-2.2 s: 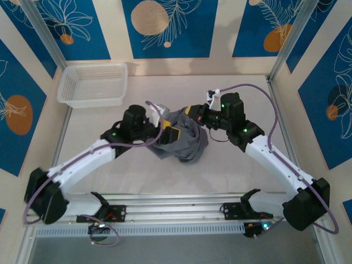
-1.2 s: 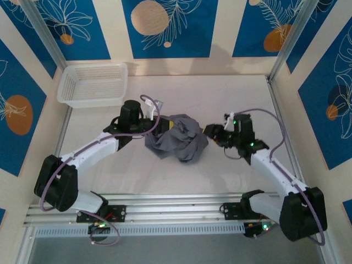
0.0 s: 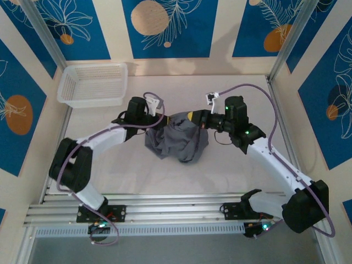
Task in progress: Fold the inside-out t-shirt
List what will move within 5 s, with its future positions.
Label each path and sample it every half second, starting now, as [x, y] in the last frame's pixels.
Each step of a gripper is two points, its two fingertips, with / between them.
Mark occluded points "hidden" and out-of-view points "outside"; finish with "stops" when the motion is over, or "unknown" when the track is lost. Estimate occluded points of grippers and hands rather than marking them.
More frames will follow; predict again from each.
robot's left gripper: [167, 119]/[167, 119] [153, 112]/[163, 115] [175, 124]/[179, 126] [174, 117]/[183, 121] [181, 116]/[181, 116] [181, 119]/[181, 119] [181, 120]/[182, 120] [181, 120]/[181, 120] stops
robot's right gripper: [190, 114]/[190, 115] [188, 113]/[188, 113] [187, 115]/[187, 115] [184, 117]/[184, 117] [199, 110]/[202, 111] [199, 119]/[208, 126] [197, 123]/[201, 128] [197, 119]/[203, 127] [199, 121]/[202, 124] [206, 124]/[207, 124] [215, 114]/[216, 114]

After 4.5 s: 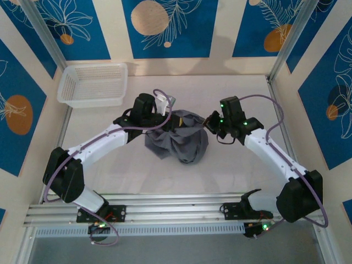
gray t-shirt: [179, 136] [179, 134] [178, 138] [178, 138] [177, 137] [177, 138] [176, 138] [176, 138] [175, 138] [172, 138] [168, 140]
robot's left gripper: [181, 120]/[181, 120] [179, 120]/[181, 121] [177, 103]/[185, 111] [190, 120]/[190, 120] [177, 111]/[177, 111] [177, 112]/[177, 112] [174, 114]/[174, 114] [151, 106]/[151, 106] [141, 111]/[141, 111] [132, 113]/[132, 113] [102, 130]/[110, 125]
robot's right gripper: [206, 124]/[206, 124] [216, 114]/[216, 114] [198, 112]/[198, 112] [200, 110]/[200, 110] [204, 115]/[213, 115] [185, 121]/[196, 122] [173, 122]/[181, 112] [189, 110]/[195, 109] [180, 115]/[182, 115] [169, 119]/[173, 119] [191, 117]/[199, 119]

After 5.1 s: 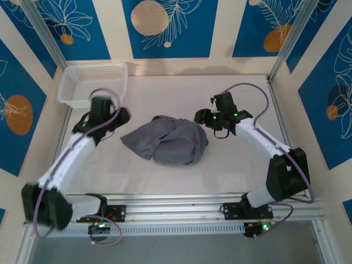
gray t-shirt: [167, 140] [167, 140] [166, 141] [164, 144] [159, 150] [160, 150] [163, 148] stops
robot's left gripper: [118, 119]/[127, 114] [164, 123]/[168, 123] [167, 83]/[167, 83] [105, 139]/[113, 136] [161, 121]/[171, 122] [167, 131]/[180, 138] [176, 123]/[176, 123] [174, 119]/[174, 119] [172, 121]/[172, 121] [165, 119]/[165, 119] [146, 122]/[156, 123]
robot's right gripper: [196, 119]/[206, 122] [194, 132]/[199, 134] [199, 105]/[199, 105] [176, 163]/[183, 157] [190, 126]/[201, 128] [191, 132]/[191, 132] [191, 117]/[196, 118] [182, 134]/[199, 130] [183, 127]/[194, 123] [183, 126]/[184, 126] [186, 125]/[186, 125]

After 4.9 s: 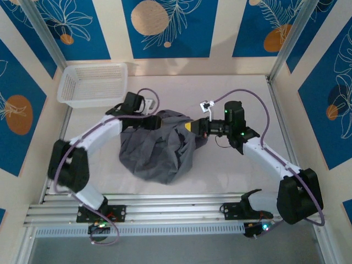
robot's left gripper: [151, 122]/[160, 123] [171, 137]/[180, 138] [179, 136]/[179, 136] [179, 118]/[179, 118] [178, 122]/[178, 122] [160, 117]/[165, 116] [154, 129]/[160, 129] [172, 143]/[179, 143] [173, 124]/[173, 124] [169, 120]/[169, 120] [167, 122]/[167, 122]
robot's right gripper: [185, 125]/[186, 125] [186, 124]/[186, 124] [191, 123]/[192, 123] [206, 125]/[211, 127] [185, 130]/[193, 123] [179, 133]/[179, 133] [183, 125]/[183, 125] [182, 125]/[182, 125] [200, 127]/[200, 127] [190, 132]/[197, 128] [177, 124]/[177, 124]

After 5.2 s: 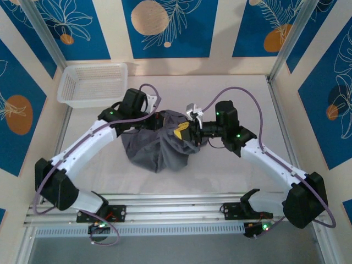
robot's left gripper: [162, 122]/[163, 122] [145, 122]/[153, 123] [173, 130]/[180, 131] [184, 123]/[185, 123] [183, 122]/[183, 122] [174, 121]/[174, 121] [159, 126]/[166, 127] [177, 121]/[185, 132] [186, 121]/[186, 121] [185, 125]/[185, 125] [166, 145]/[170, 147]
robot's right gripper: [175, 131]/[175, 131] [185, 118]/[185, 117] [185, 118]/[185, 117] [196, 119]/[199, 120] [189, 126]/[195, 123] [189, 124]/[189, 124] [196, 127]/[196, 127] [192, 129]/[192, 129] [203, 126]/[204, 126] [198, 132]/[206, 124] [180, 161]/[183, 154]

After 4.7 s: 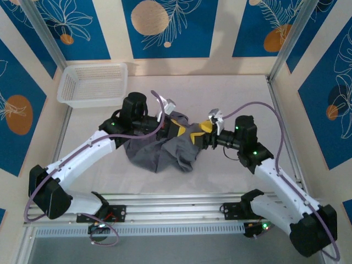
robot's left gripper: [184, 129]/[184, 130] [154, 152]/[162, 156] [155, 152]/[165, 153] [161, 147]/[170, 148] [162, 148]/[172, 150] [158, 143]/[158, 143] [157, 140]/[163, 140] [159, 149]/[161, 149] [162, 138]/[162, 138] [167, 129]/[167, 129] [157, 118]/[157, 118]
robot's right gripper: [191, 135]/[199, 125] [181, 162]/[185, 155] [175, 153]/[183, 152] [175, 156]/[176, 156] [181, 153]/[181, 153] [182, 153]/[183, 153] [181, 146]/[185, 145] [181, 147]/[186, 145] [176, 146]/[182, 142] [166, 142]/[172, 138] [168, 166]/[171, 164]

